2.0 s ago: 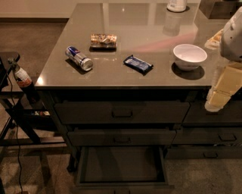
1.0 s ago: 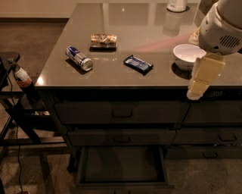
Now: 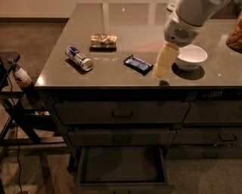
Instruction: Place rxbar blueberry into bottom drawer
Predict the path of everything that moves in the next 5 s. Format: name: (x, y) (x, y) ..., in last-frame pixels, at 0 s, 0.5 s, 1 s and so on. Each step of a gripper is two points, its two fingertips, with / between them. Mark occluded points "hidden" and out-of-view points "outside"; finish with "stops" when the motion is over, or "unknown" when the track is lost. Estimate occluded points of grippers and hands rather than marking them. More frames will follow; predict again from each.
robot gripper: (157, 77)/(166, 40) (151, 78)/(162, 40) (144, 75)/(156, 40) (138, 72)/(151, 41) (134, 70)/(149, 42) (133, 71)/(147, 43) (132, 72)/(146, 45) (131, 74)/(145, 49) (132, 76)/(145, 52) (132, 77)/(145, 55) (133, 75)/(144, 56)

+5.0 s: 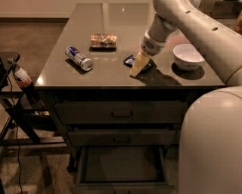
blue rxbar blueberry bar: (138, 65) (138, 65) (139, 64) (139, 66) (139, 71) (141, 73) (146, 79) (152, 91) (155, 95) (162, 108) (163, 117)
robot gripper: (133, 75)/(144, 56) (136, 71)/(142, 60) (138, 69)/(141, 62) (138, 71)/(141, 64) (138, 77)/(141, 69) (140, 79)/(143, 71) (145, 84)/(148, 77) (151, 99)/(155, 90) (154, 103)/(158, 94) (160, 115)/(165, 106) (161, 125)/(166, 115)

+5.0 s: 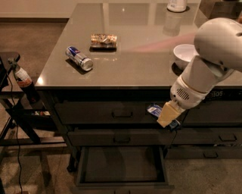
blue rxbar blueberry bar: (163, 117) (160, 126) (154, 144) (151, 151) (149, 157) (148, 165) (146, 166) (141, 167) (138, 168) (134, 169) (129, 169)
robot gripper: (161, 125)/(166, 115) (158, 133)/(163, 124) (152, 150)/(157, 143) (149, 156)/(154, 150) (145, 161)/(151, 157) (143, 167)/(150, 165) (141, 167)/(149, 166) (136, 169)/(142, 169) (133, 169)/(140, 170) (129, 170)/(136, 172) (124, 170)/(131, 172)

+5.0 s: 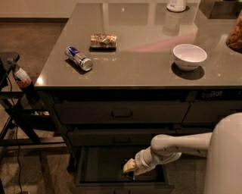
blue rxbar blueberry bar: (129, 169) (125, 171) (124, 174) (123, 174) (124, 173) (123, 171) (121, 170) stops
robot gripper: (124, 170)/(131, 172) (120, 171)/(128, 175) (119, 173)/(127, 177) (118, 173)/(125, 177) (119, 172)/(126, 177) (118, 170)/(125, 175) (116, 168)/(124, 174) stops

